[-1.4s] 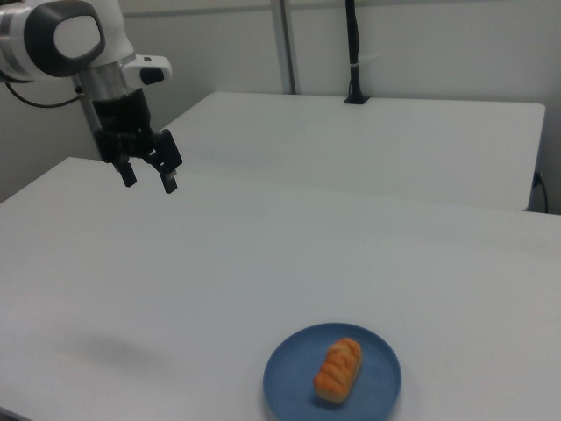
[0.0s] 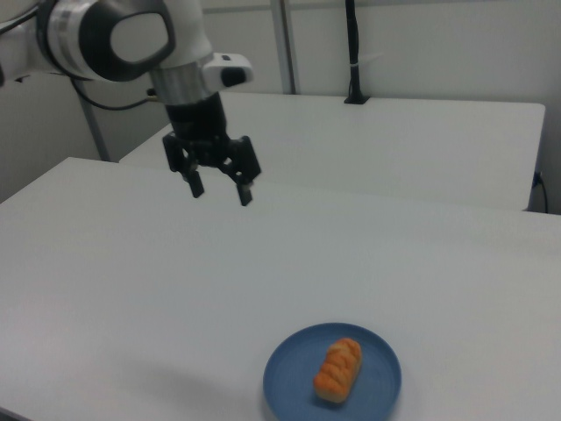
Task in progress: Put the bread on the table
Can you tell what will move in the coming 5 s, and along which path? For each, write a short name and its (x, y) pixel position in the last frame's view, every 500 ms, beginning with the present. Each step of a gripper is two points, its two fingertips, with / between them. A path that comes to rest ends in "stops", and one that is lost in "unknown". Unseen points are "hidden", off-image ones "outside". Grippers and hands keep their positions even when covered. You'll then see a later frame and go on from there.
golden bread roll: (338, 370) (338, 370) (338, 370) (338, 370) (339, 371) (340, 352) (342, 318) (344, 288) (345, 267) (359, 245) (370, 235)
gripper: (247, 202)/(203, 195) (318, 231)/(270, 225) (351, 290)/(301, 283) (362, 362)/(314, 351) (363, 382)/(319, 371) (349, 381)/(335, 377) (351, 348)/(338, 345) (351, 292)/(338, 290) (353, 278)/(339, 276) (371, 242)/(357, 241) (382, 242)/(370, 241)

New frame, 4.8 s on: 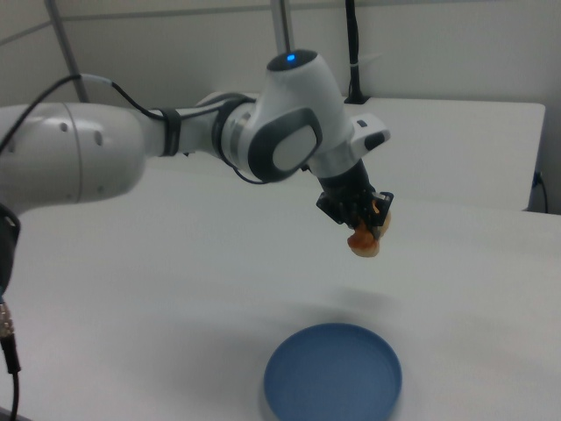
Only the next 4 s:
golden bread roll: (369, 232) (371, 241) (373, 251) (374, 258) stops
gripper: (377, 237)/(365, 237) (382, 247)/(369, 247) (383, 256)/(369, 256) (389, 260)/(363, 260) (395, 251)/(357, 252) (379, 208)/(340, 208) (296, 177)/(259, 174) (210, 171)/(171, 167) (185, 190)/(147, 184)

